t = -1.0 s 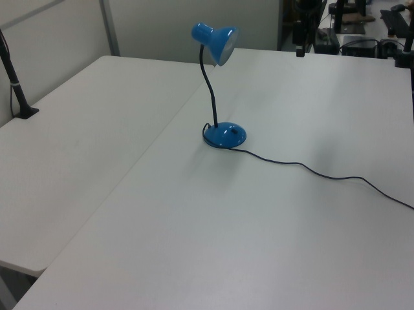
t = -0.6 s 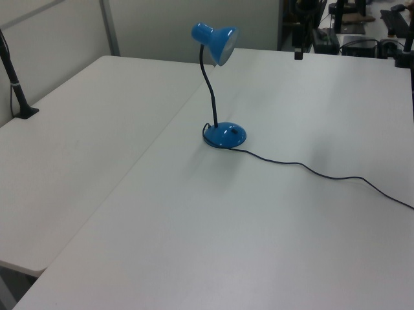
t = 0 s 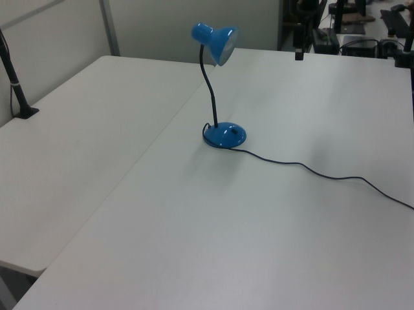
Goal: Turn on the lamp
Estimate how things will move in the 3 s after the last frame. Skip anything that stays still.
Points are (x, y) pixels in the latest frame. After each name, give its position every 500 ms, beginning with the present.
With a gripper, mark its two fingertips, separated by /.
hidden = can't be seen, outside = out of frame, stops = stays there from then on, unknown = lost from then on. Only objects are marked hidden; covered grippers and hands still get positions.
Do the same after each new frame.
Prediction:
robot gripper: (299, 60)/(299, 58) (292, 68)/(293, 66) (267, 93)/(267, 91) (246, 115)/(247, 113) (232, 127)/(233, 126) (230, 127)/(231, 125) (241, 105)/(243, 103)

